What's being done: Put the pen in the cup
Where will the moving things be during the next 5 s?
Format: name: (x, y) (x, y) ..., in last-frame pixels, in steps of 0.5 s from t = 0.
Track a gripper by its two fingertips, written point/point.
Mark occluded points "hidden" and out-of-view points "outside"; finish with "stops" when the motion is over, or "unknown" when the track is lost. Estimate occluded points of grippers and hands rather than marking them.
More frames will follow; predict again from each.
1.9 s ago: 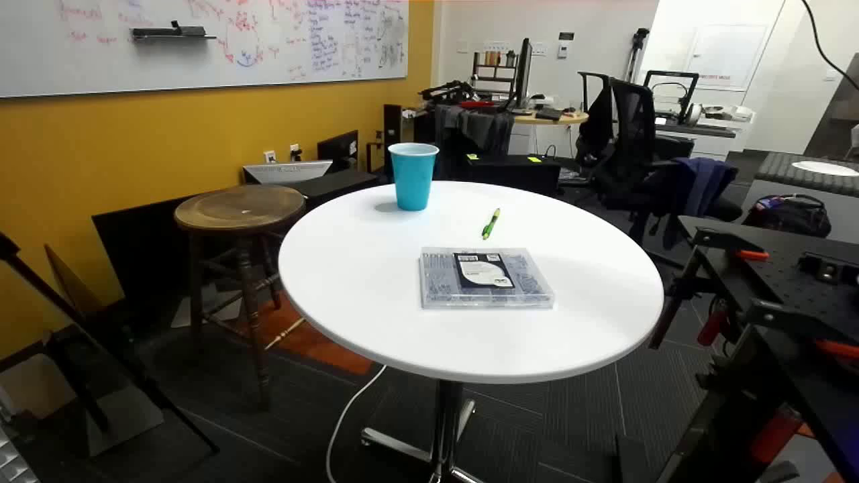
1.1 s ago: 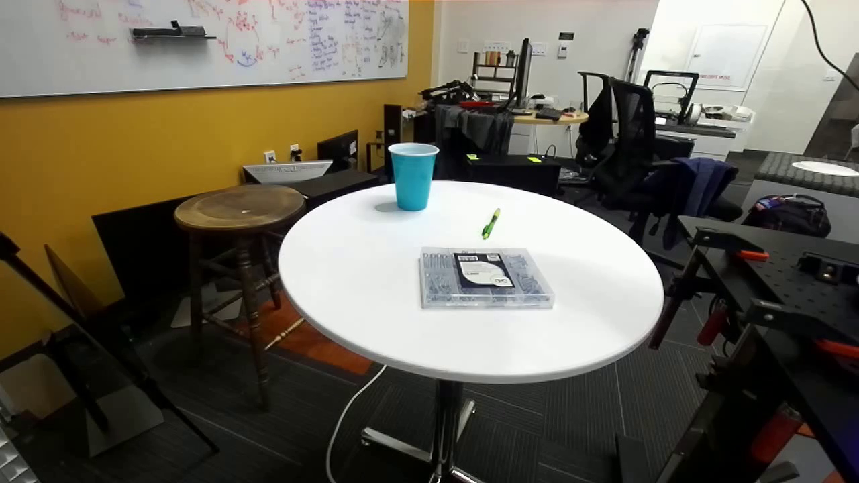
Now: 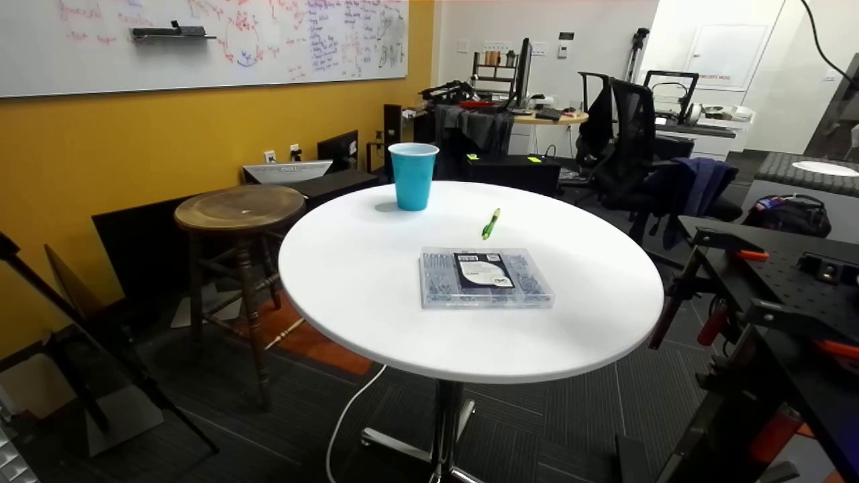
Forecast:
gripper: outside outside outside (573, 7)/outside (552, 67)/(504, 41) (535, 119)/(490, 91) (532, 147)/(488, 122) (529, 178)/(488, 160) (522, 187)/(480, 172) (520, 190)/(477, 177) (524, 203)/(480, 191)

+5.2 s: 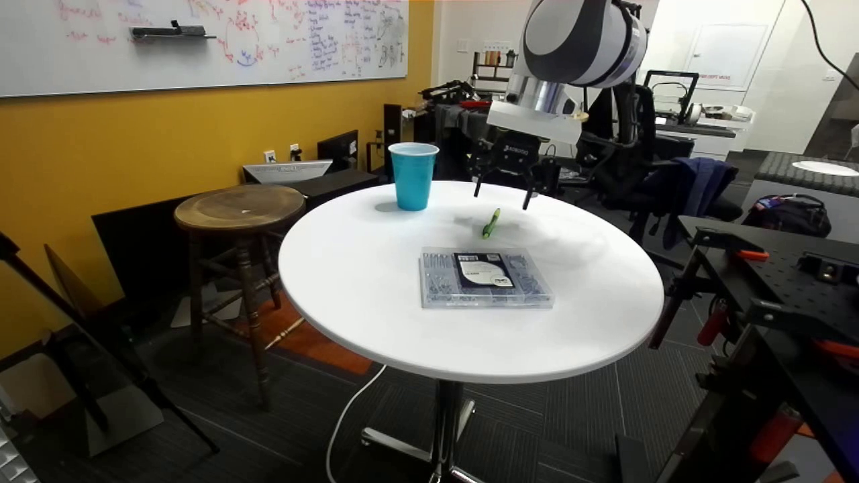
green pen: (491, 224) (491, 224) (491, 224) (490, 224) (487, 222) (485, 221) (485, 206) (487, 173) (481, 140) (467, 115) (451, 100)
gripper: (524, 208)/(480, 197) (522, 210)/(478, 198) (519, 210)/(475, 199) (520, 222)/(476, 212) (502, 223)/(481, 217) (490, 218)/(485, 217) (490, 206)/(485, 204) (498, 171)/(493, 169) (489, 136)/(485, 133) (476, 112)/(471, 109) (456, 87)/(452, 83)

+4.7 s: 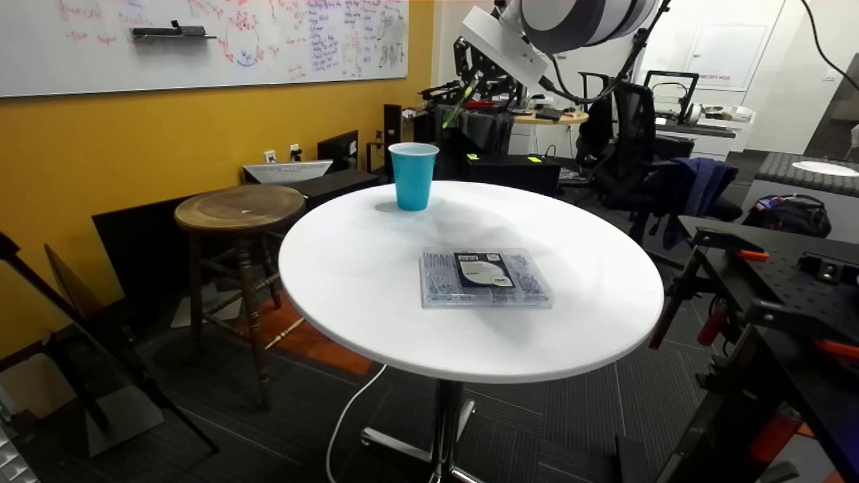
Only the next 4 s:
green pen: (459, 103) (445, 97) (430, 99) (422, 110) (419, 125) (417, 145) (414, 165) (413, 173) (413, 173)
gripper: (467, 100)/(463, 96) (450, 81)/(446, 78) (437, 86)/(432, 84) (425, 92)/(419, 90) (427, 102)/(421, 101) (440, 109)/(418, 105) (456, 106)/(412, 99) (476, 85)/(433, 72) (475, 81)/(433, 59)

